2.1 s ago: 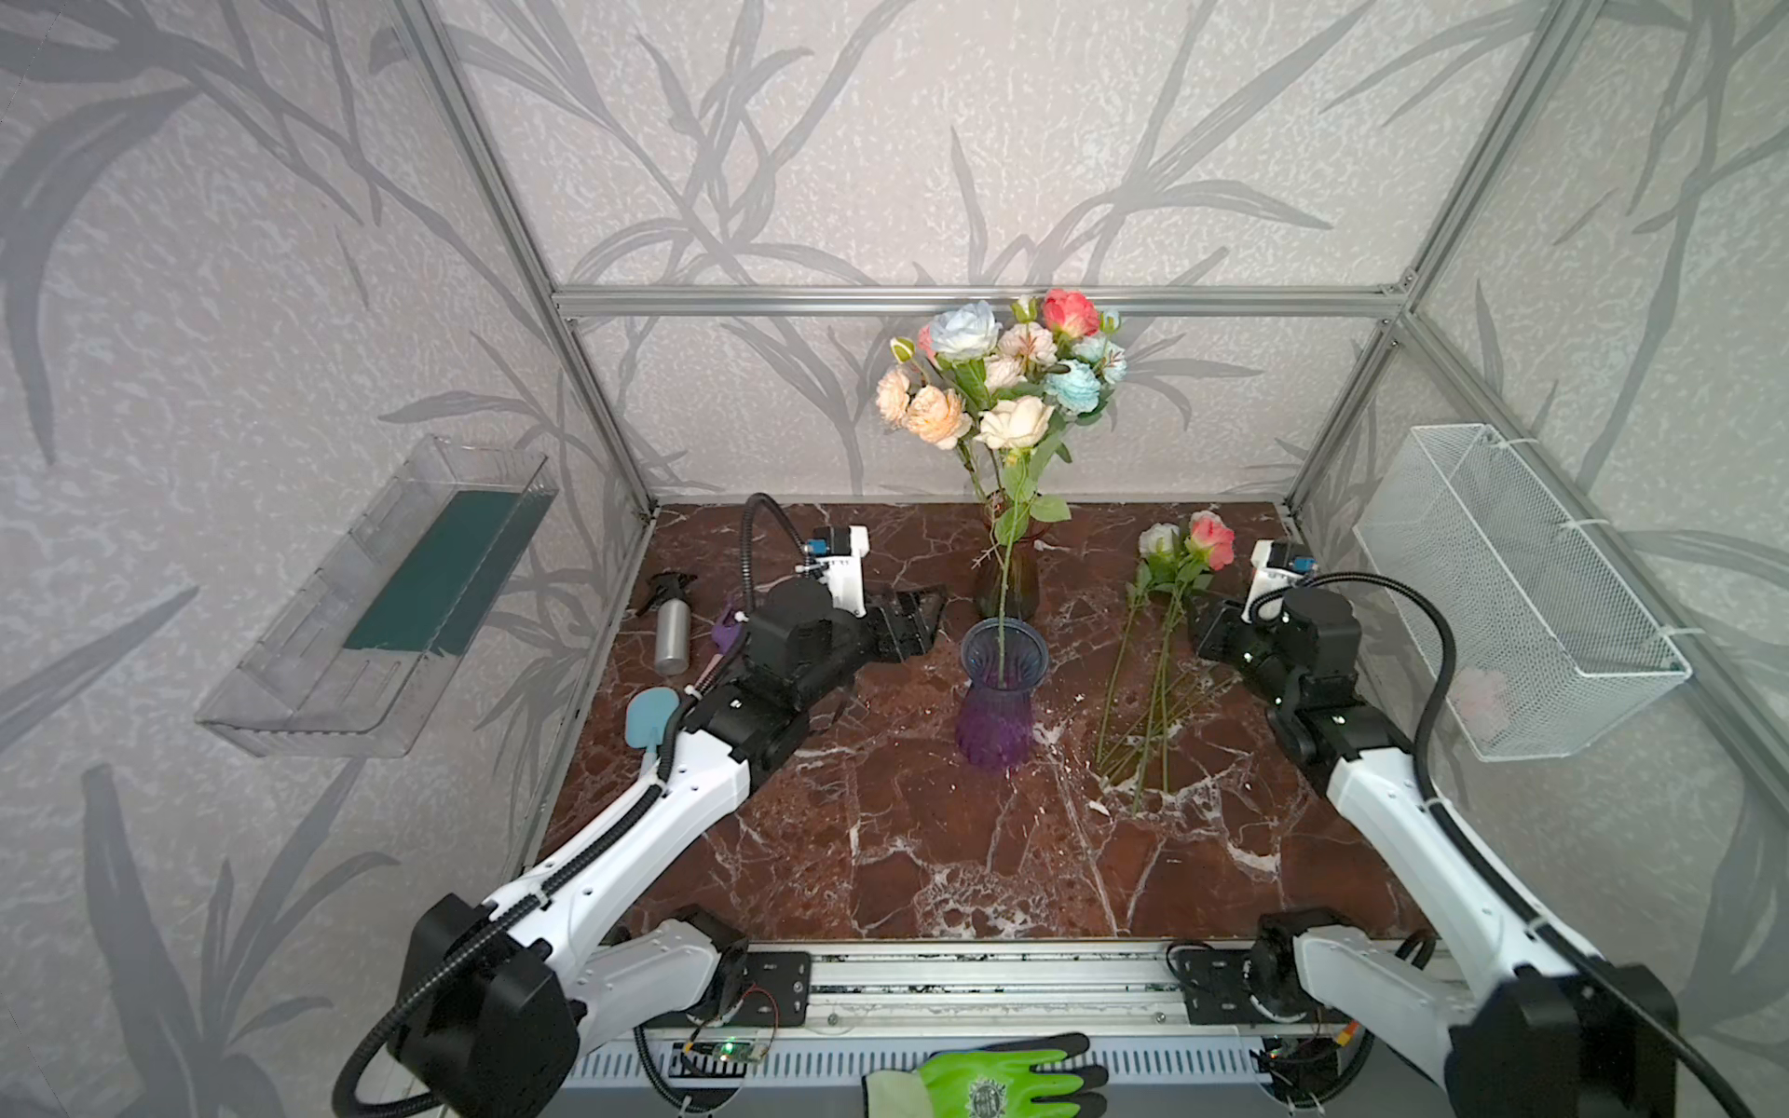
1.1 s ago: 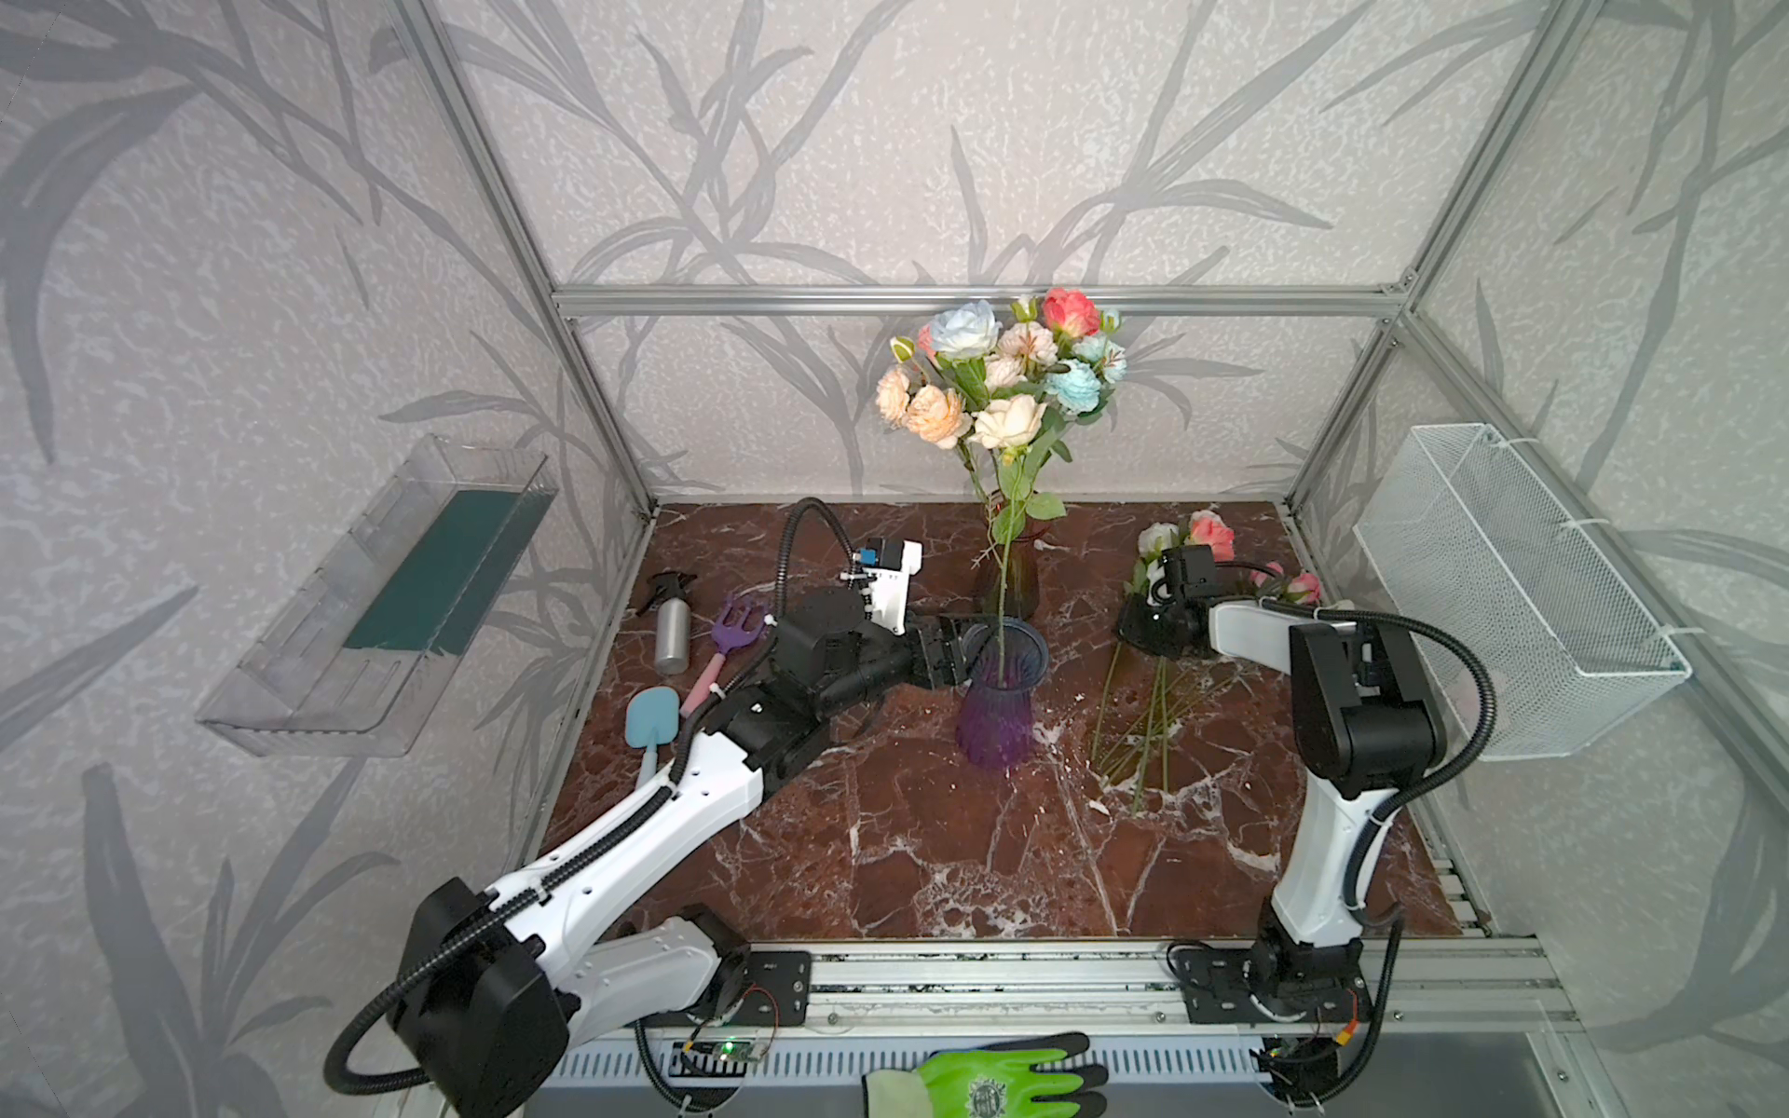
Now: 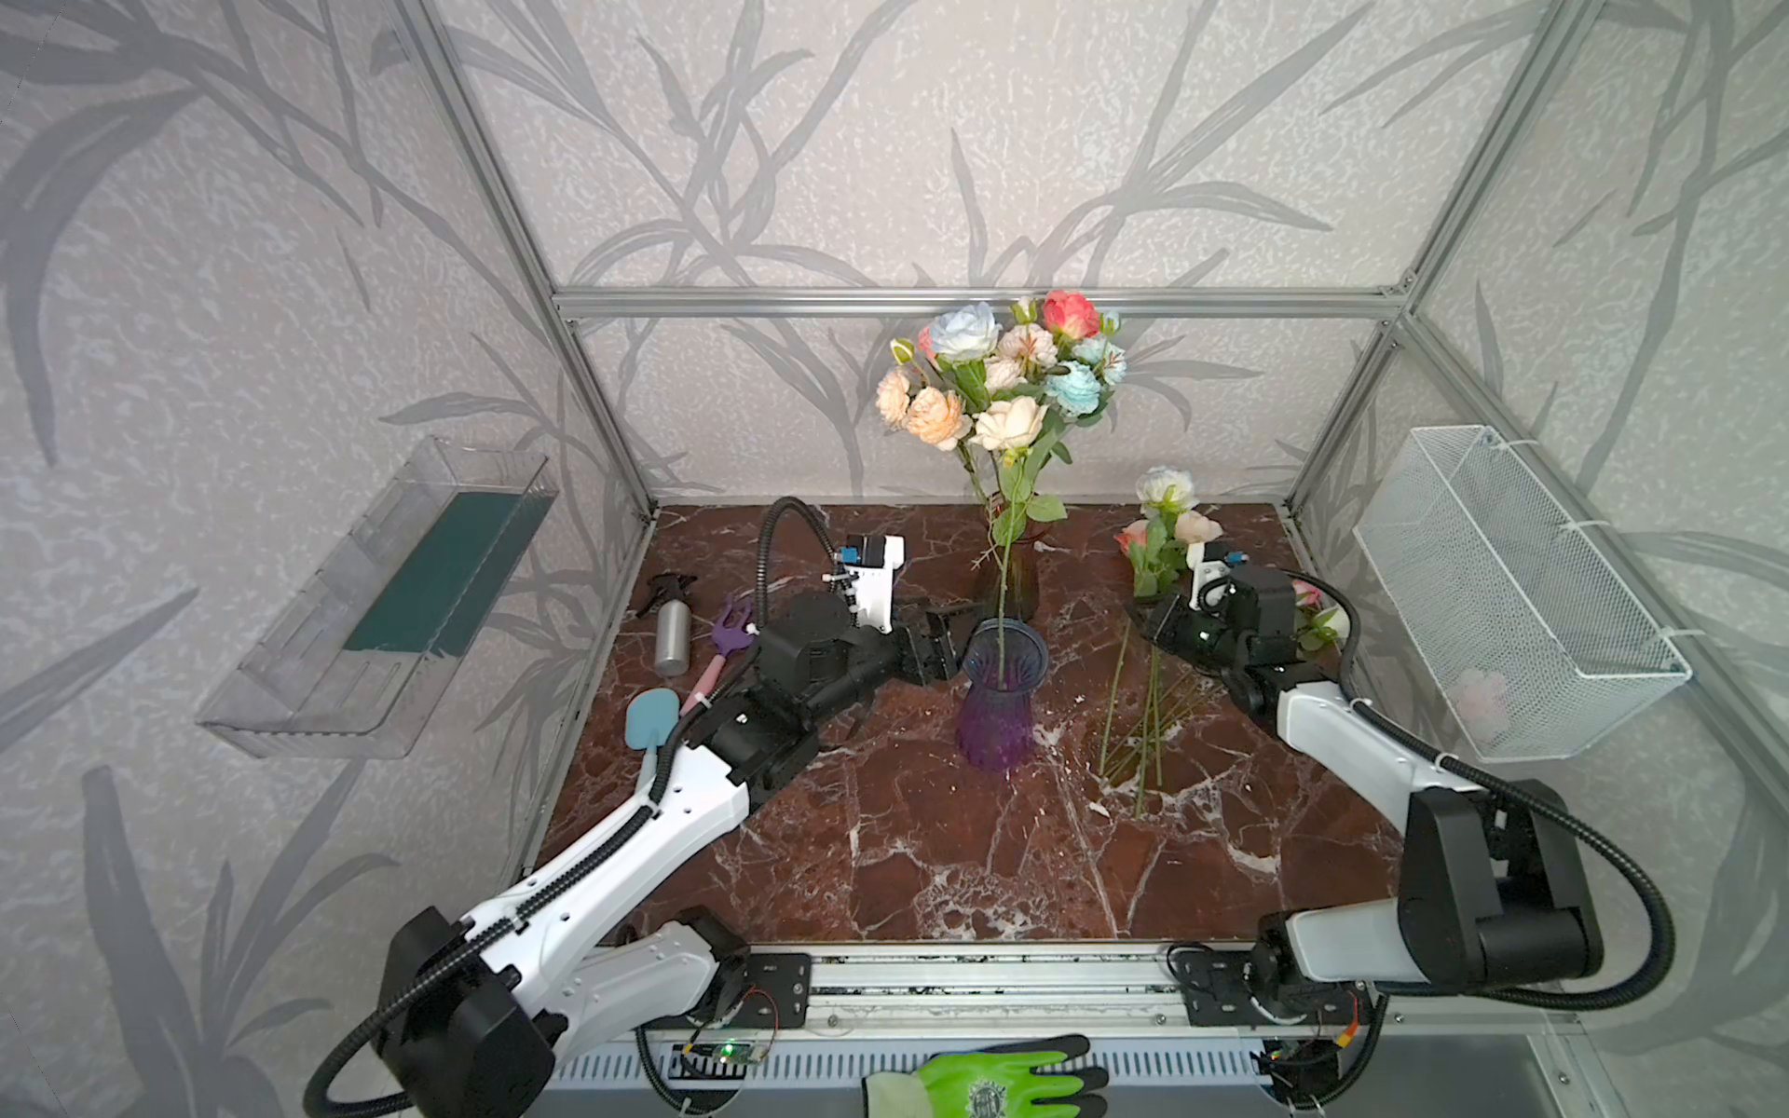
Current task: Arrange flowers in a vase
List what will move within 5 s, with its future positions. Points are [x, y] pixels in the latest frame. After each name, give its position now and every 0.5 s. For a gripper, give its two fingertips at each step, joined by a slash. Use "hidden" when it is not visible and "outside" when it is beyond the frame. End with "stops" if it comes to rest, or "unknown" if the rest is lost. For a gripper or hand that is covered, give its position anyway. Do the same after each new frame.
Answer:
white-blue rose: [1140, 590] [1174, 548] [1172, 483] [1113, 405] [1066, 435] [1032, 525] [1043, 552] stops
robot's left gripper: [931, 599]/[982, 609] [909, 594]/[965, 604] [797, 584]/[869, 575] [731, 587]/[802, 556] [763, 589]/[827, 563] [776, 587]/[839, 562] [805, 588]/[864, 568] [840, 590]/[893, 576] [883, 592]/[934, 589] [924, 607]/[974, 610] [936, 621]/[985, 622]
robot's right gripper: [1126, 602]/[1128, 604] [1161, 584]/[1163, 584] [1149, 535]/[1152, 535] [1088, 468]/[1091, 467] [1037, 468]/[1040, 466] [1013, 589]/[1019, 585] [1024, 604]/[1048, 590] [1055, 623]/[1086, 607] [1128, 641]/[1160, 637] [1174, 627]/[1200, 640] [1150, 612]/[1159, 615]

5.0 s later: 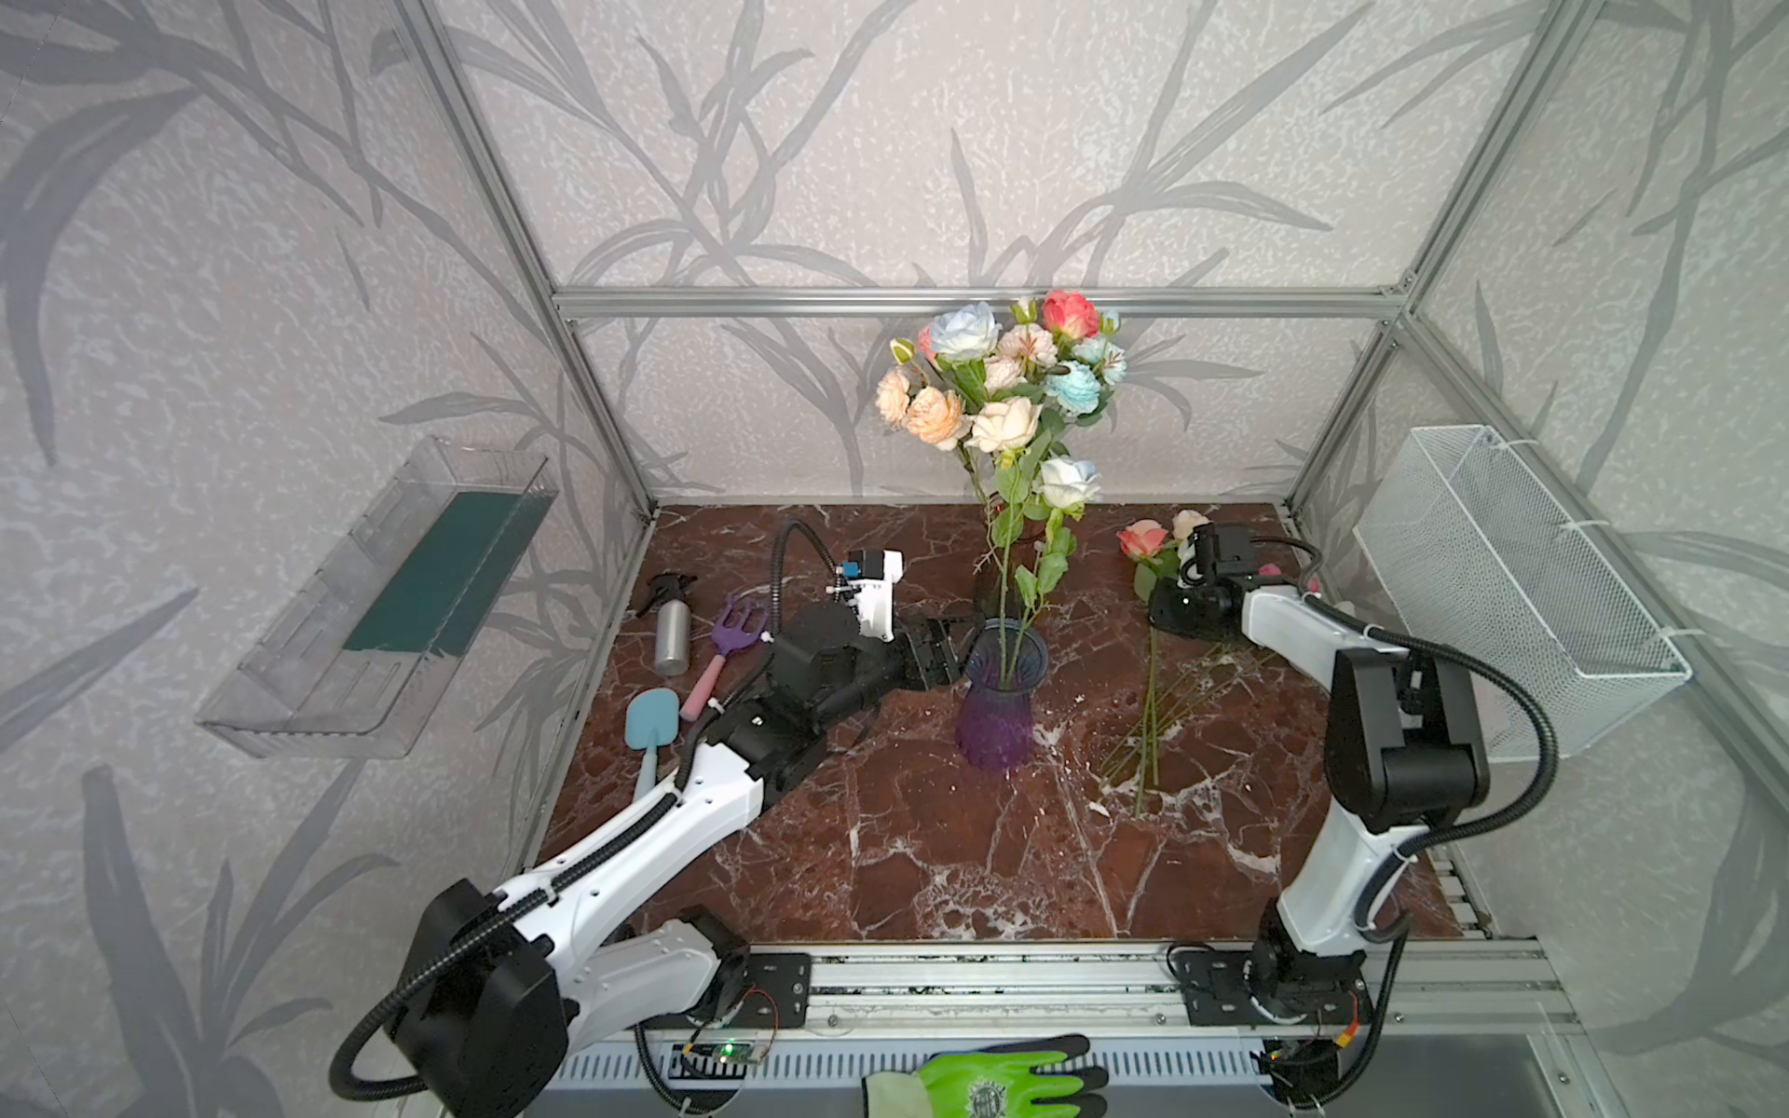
large coral rose: [1149, 626] [1149, 626] [1143, 626] [1141, 616] [1147, 588] [1169, 554] [1182, 489] [1210, 380] [1138, 350] [1040, 398] [986, 514]
robot's left gripper: [936, 621]/[985, 622] [943, 627]/[991, 628] [944, 627]/[992, 627] [943, 627]/[992, 627] [931, 620]/[982, 622] [869, 592]/[931, 592] [844, 588]/[911, 588] [770, 571]/[842, 559] [721, 574]/[793, 550] [743, 577]/[811, 554] [785, 576]/[846, 559]
robot's right gripper: [1150, 612]/[1159, 615] [1140, 636]/[1153, 638] [1137, 634]/[1151, 635] [1141, 638]/[1144, 638] [1138, 604]/[1141, 604] [1161, 581]/[1164, 582] [1161, 535]/[1164, 535] [1176, 451]/[1179, 449] [1113, 397]/[1116, 395] [1026, 438]/[1029, 437] [982, 578]/[985, 575]

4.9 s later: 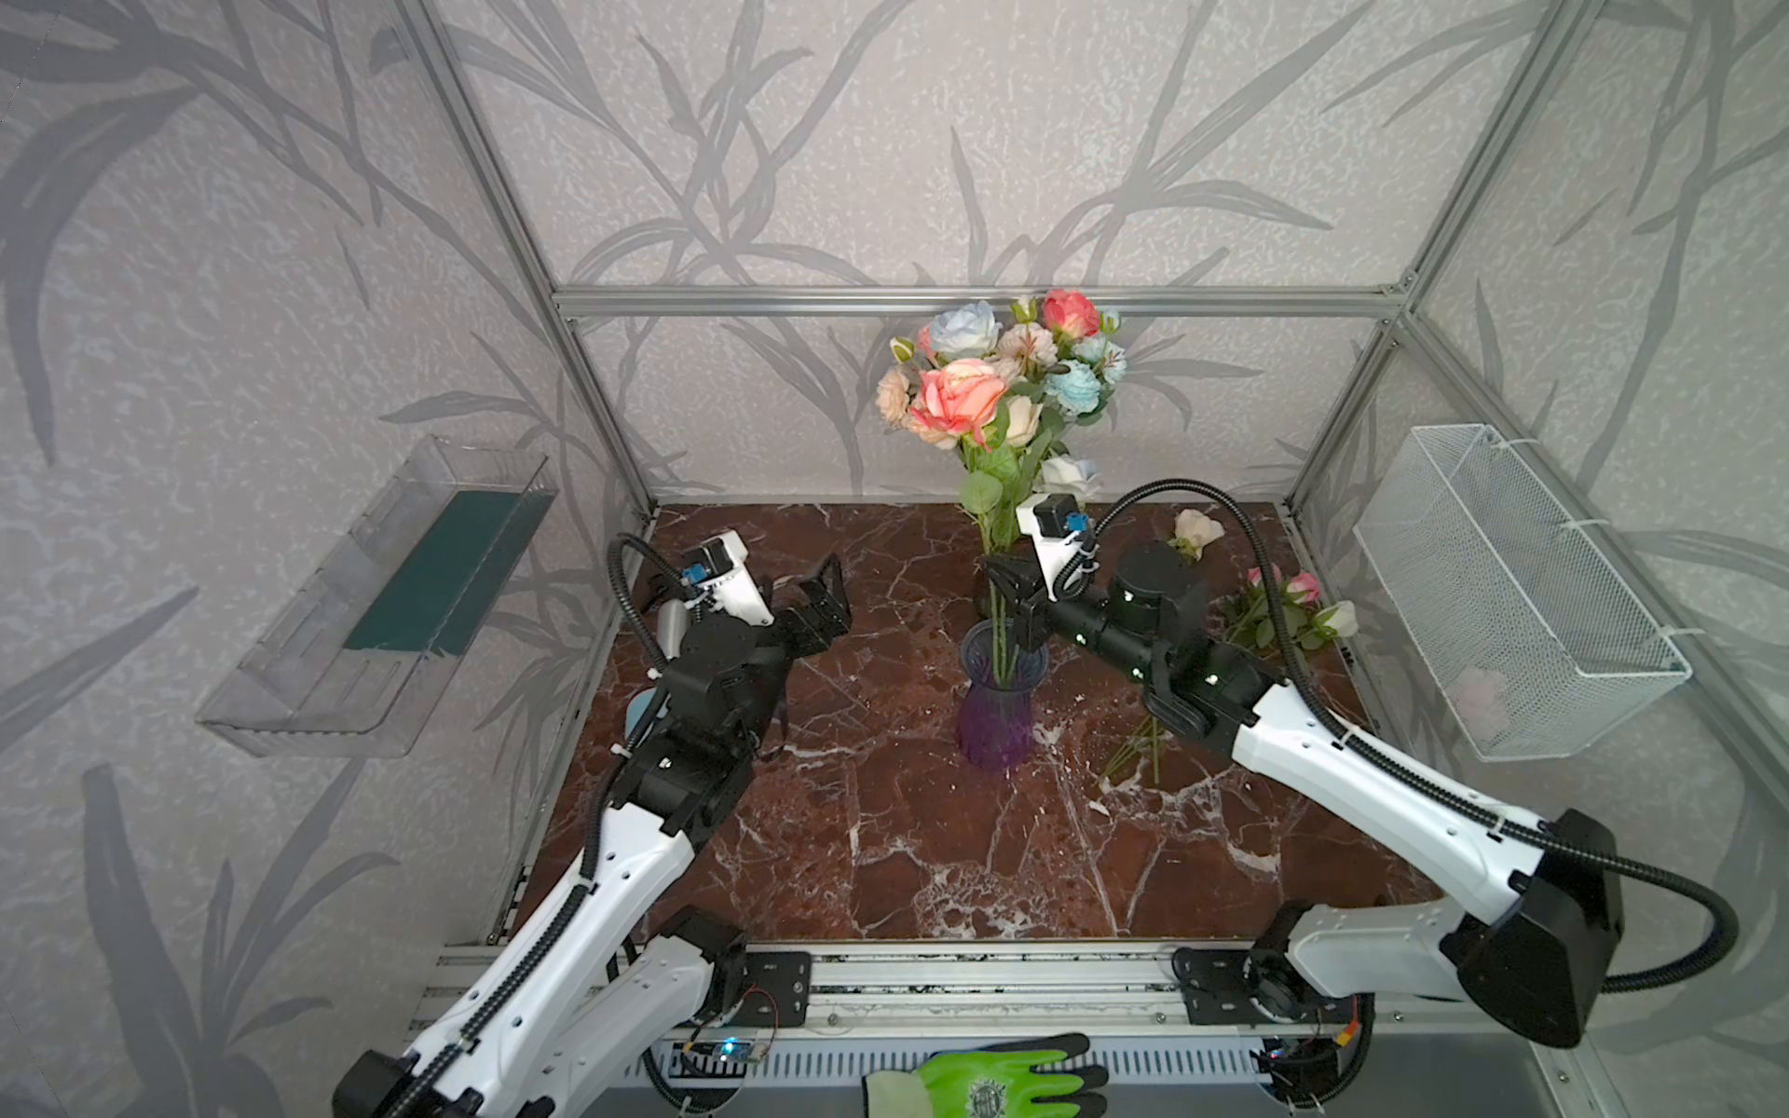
large coral rose: [987, 503] [984, 556] [978, 525] stops
cream rose: [1163, 615] [1163, 615] [1163, 615] [1163, 615] [1163, 615] [1163, 615] [1163, 615] [1159, 617] [1155, 609] [1151, 587] [1155, 563]
robot's left gripper: [771, 576]/[835, 557] [813, 584]/[871, 570] [820, 588]/[878, 574] [807, 580]/[867, 569] [868, 584]/[923, 582] [923, 610]/[975, 620] [935, 614]/[986, 629] [931, 612]/[984, 627] [924, 607]/[978, 622] [907, 601]/[965, 615] [888, 594]/[950, 607]
robot's right gripper: [982, 560]/[985, 558] [995, 598]/[1014, 585] [1020, 602]/[1046, 584] [1118, 581]/[1152, 571] [1194, 598]/[1222, 610] [1152, 600]/[1181, 609] [1144, 584]/[1168, 588] [1147, 592]/[1152, 593] [1148, 591]/[1150, 592] [1139, 578]/[1142, 578] [1143, 571]/[1146, 572]

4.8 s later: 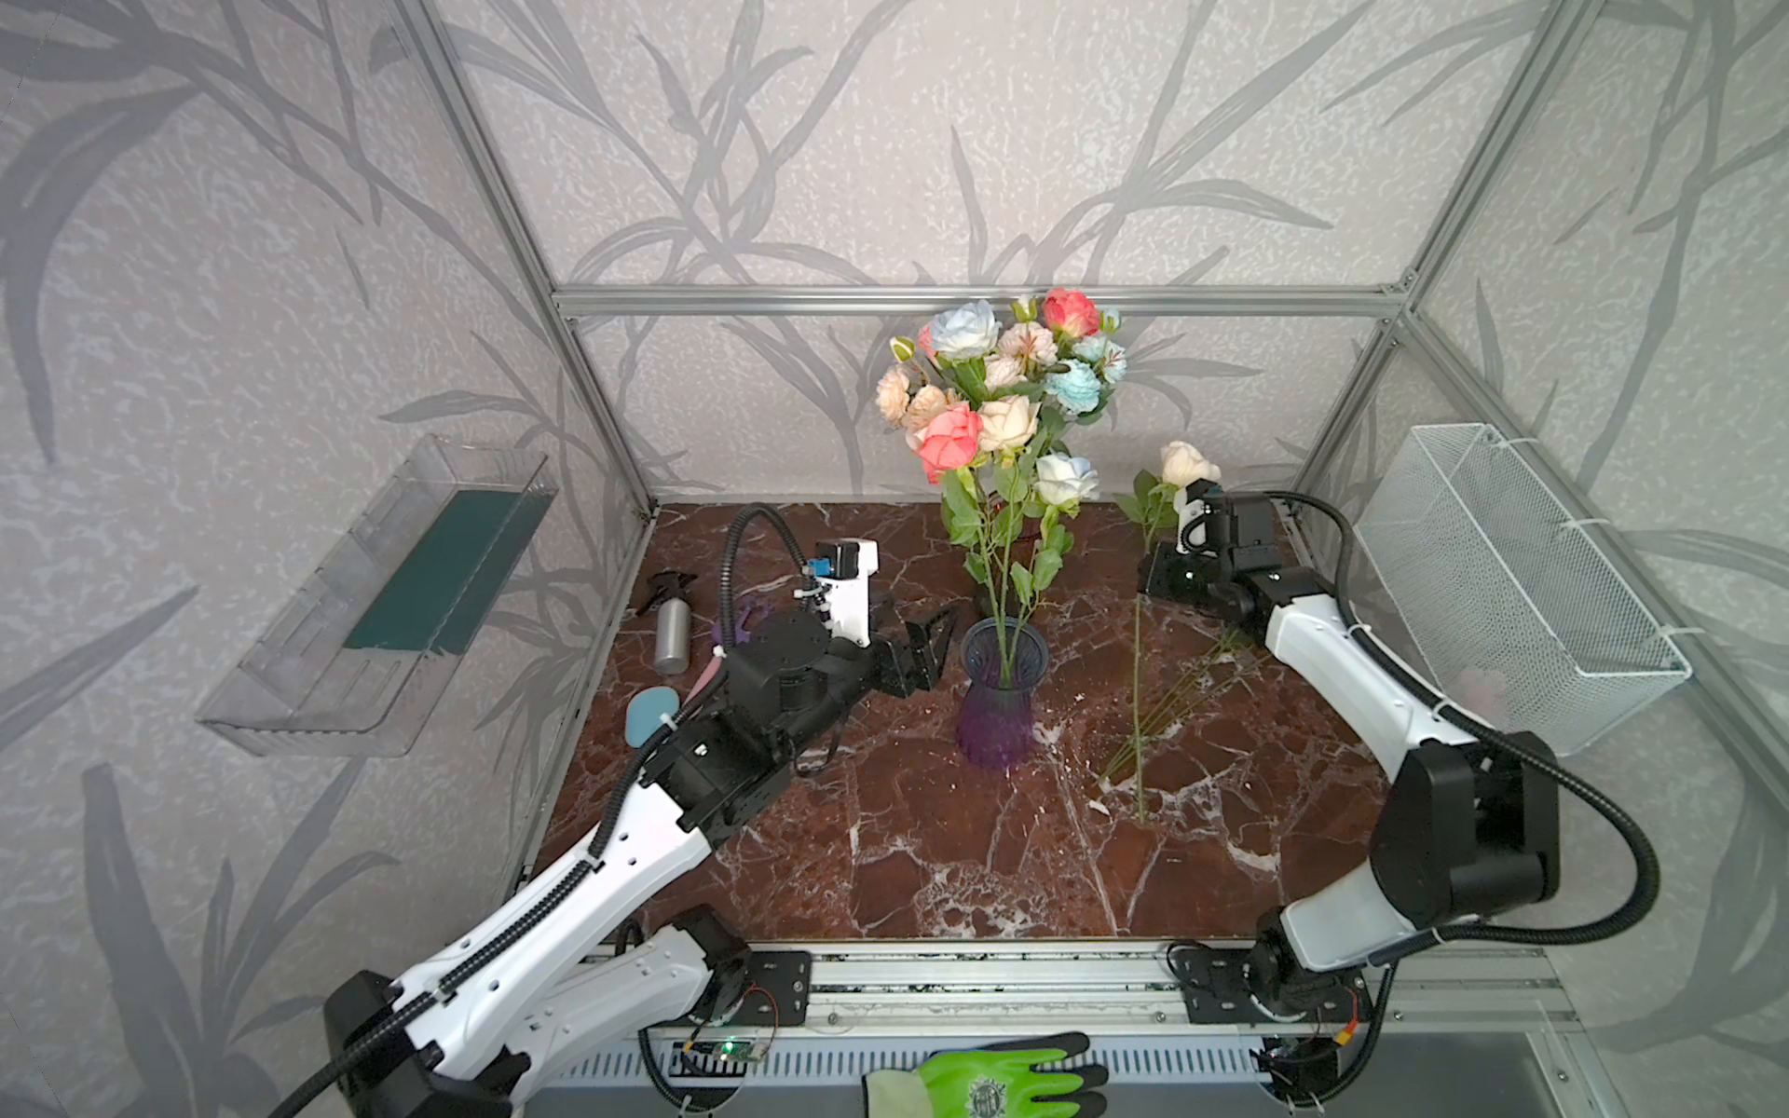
cream rose: [1152, 573] [1159, 552] [1175, 453] [1163, 375] [1094, 387] [1062, 508] [1067, 533] stops
robot's left gripper: [897, 597]/[958, 611] [860, 586]/[927, 596] [780, 567]/[849, 559] [710, 569]/[777, 541] [728, 568]/[791, 542] [745, 566]/[802, 541] [766, 567]/[820, 544] [795, 567]/[846, 548] [847, 563]/[895, 557] [954, 614]/[1001, 632] [948, 630]/[998, 637]
robot's right gripper: [1140, 567]/[1142, 568] [1146, 555]/[1149, 556] [1160, 495]/[1163, 495] [1133, 376]/[1136, 375] [1055, 407]/[1058, 407] [1033, 542]/[1035, 541] [1021, 596]/[1044, 585] [1047, 610]/[1082, 594] [1100, 612]/[1137, 599] [1210, 636]/[1236, 657] [1212, 615]/[1226, 626]

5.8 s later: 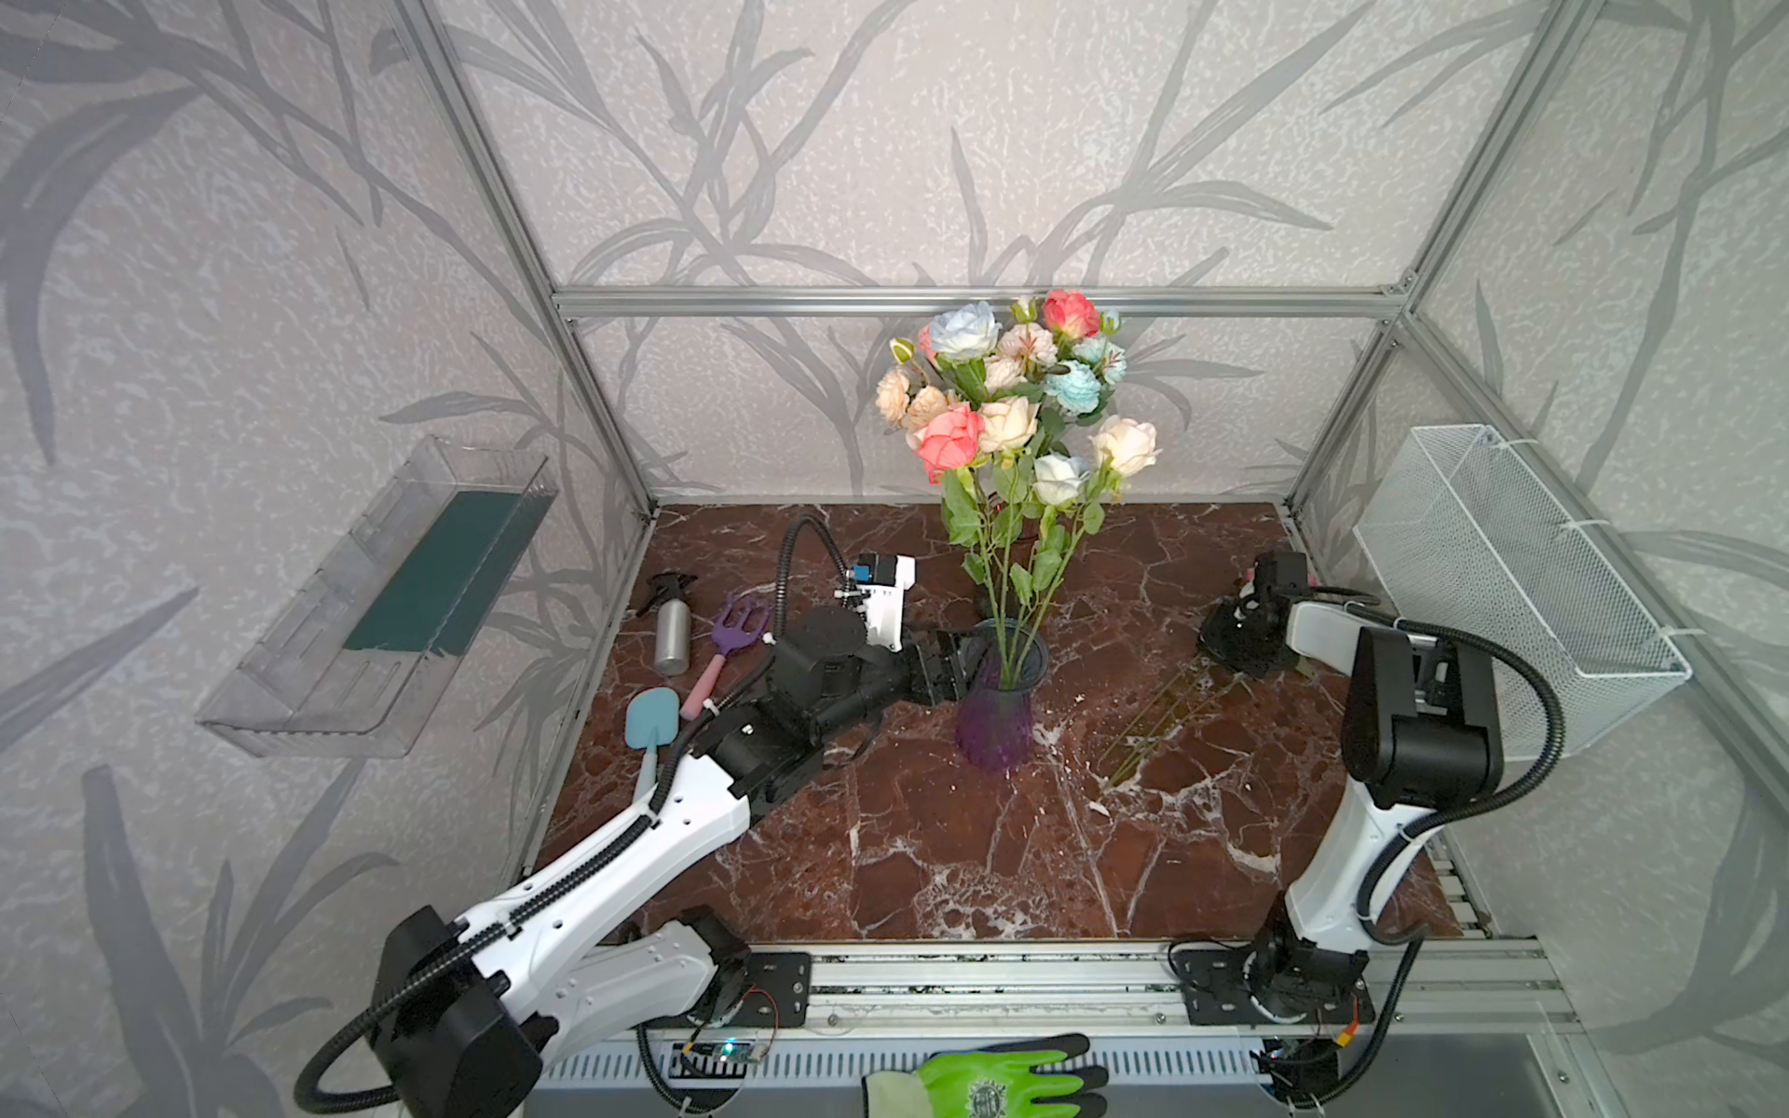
bright pink rose: [1216, 657] [1198, 634] [1169, 620] [1160, 637] [1160, 637] [1162, 639] [1165, 610] [1172, 556] [1189, 485] [1207, 414] [1156, 353]
small pink rosebud: [1233, 657] [1194, 627] [1146, 608] [1129, 628] stops
small white rosebud: [1261, 665] [1291, 695] [1305, 699] stops
robot's left gripper: [942, 629]/[993, 635] [938, 627]/[990, 633] [936, 627]/[988, 633] [936, 627]/[988, 633] [936, 627]/[989, 634] [936, 627]/[989, 633] [931, 624]/[985, 632] [900, 609]/[959, 616] [778, 568]/[837, 550] stops
robot's right gripper: [1198, 648]/[1205, 653] [1156, 637]/[1158, 638] [1139, 596]/[1140, 597] [1124, 615]/[1139, 626] [1139, 631]/[1159, 636] [1134, 648]/[1140, 648] [1150, 620]/[1152, 620] [1167, 586]/[1169, 586] [1204, 517]/[1206, 517] [1184, 472]/[1186, 472] [1114, 420]/[1116, 419]

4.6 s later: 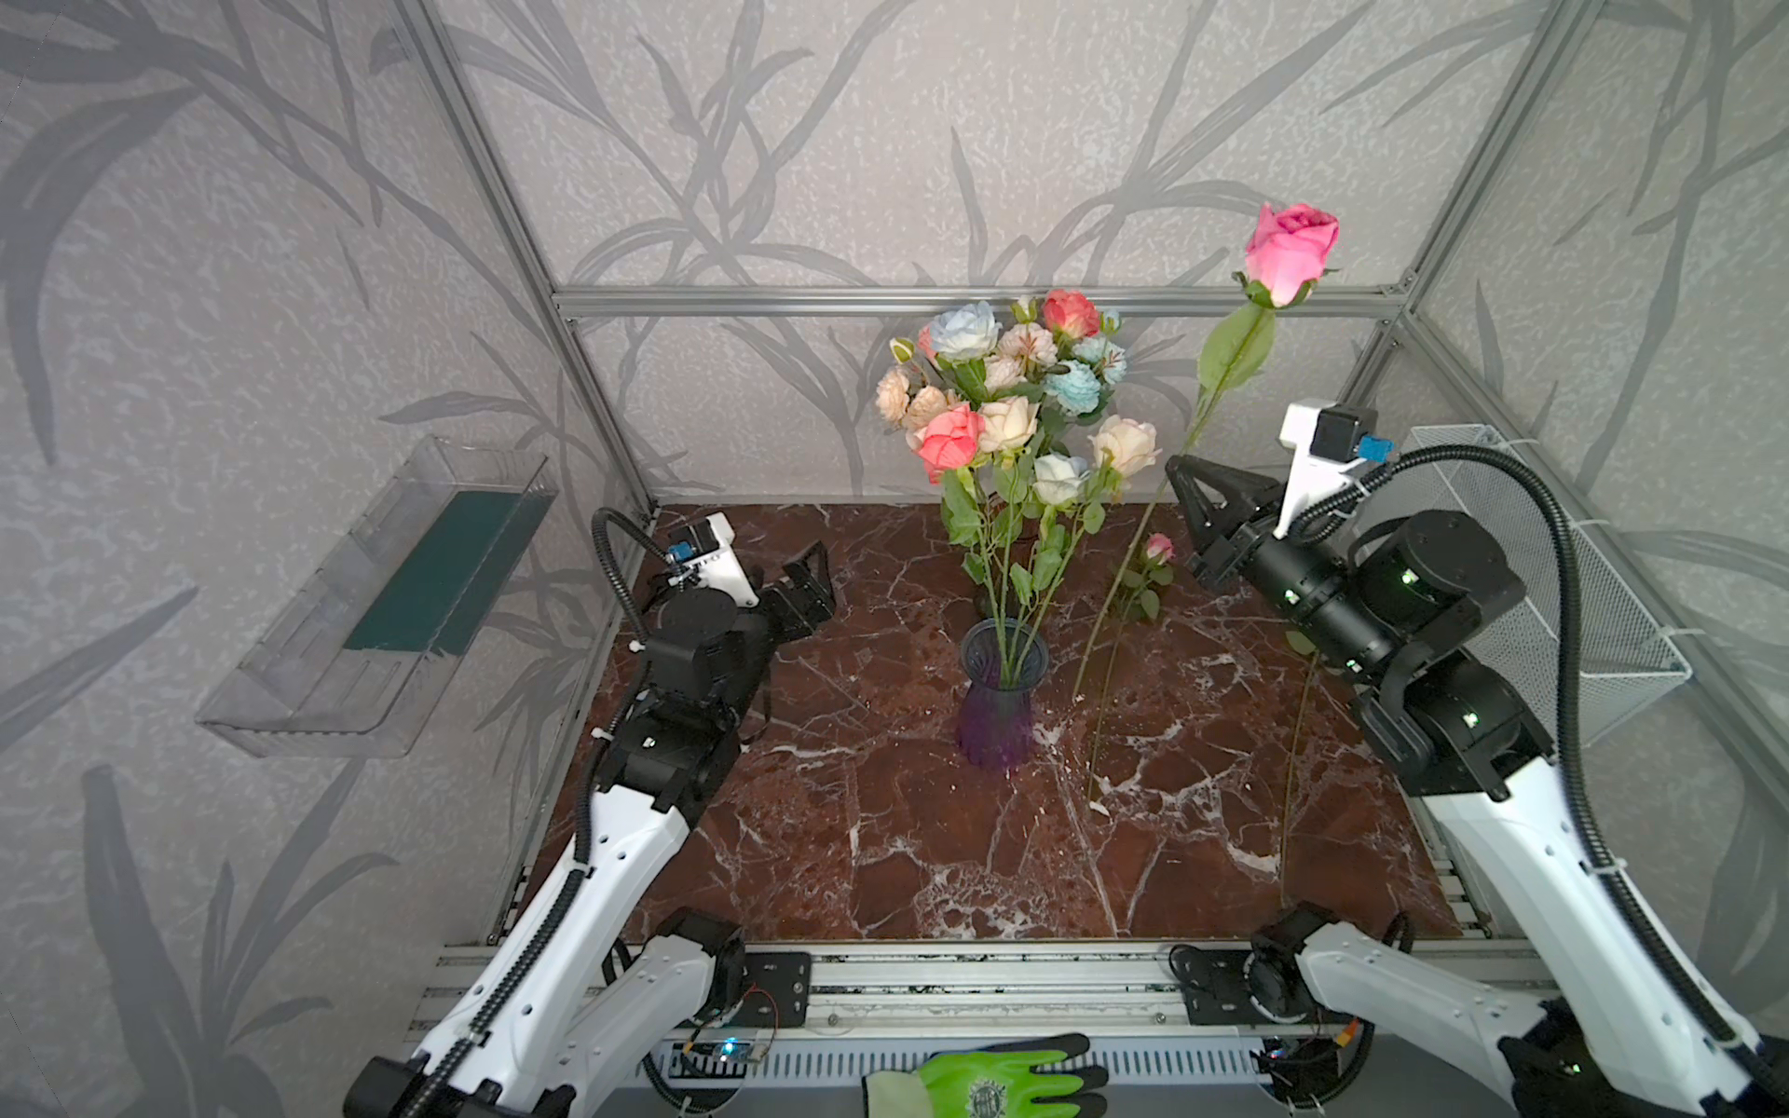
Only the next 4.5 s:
bright pink rose: [1210, 400] [1133, 358] [1040, 463] [1024, 537] [1040, 542] [1049, 536] stops
robot's left gripper: [760, 566]/[820, 546] [770, 567]/[828, 547] [782, 568]/[837, 548] [795, 566]/[847, 547] [842, 575]/[892, 566] [927, 614]/[975, 617] stops
robot's right gripper: [1169, 462]/[1171, 461] [1093, 419]/[1095, 418] [1023, 485]/[1024, 484] [1024, 551]/[1048, 539] [1146, 591]/[1173, 586] [1201, 647]/[1237, 658] [1156, 641]/[1193, 651] [1111, 619]/[1137, 625] [1114, 635]/[1118, 636] [1134, 623]/[1136, 623]

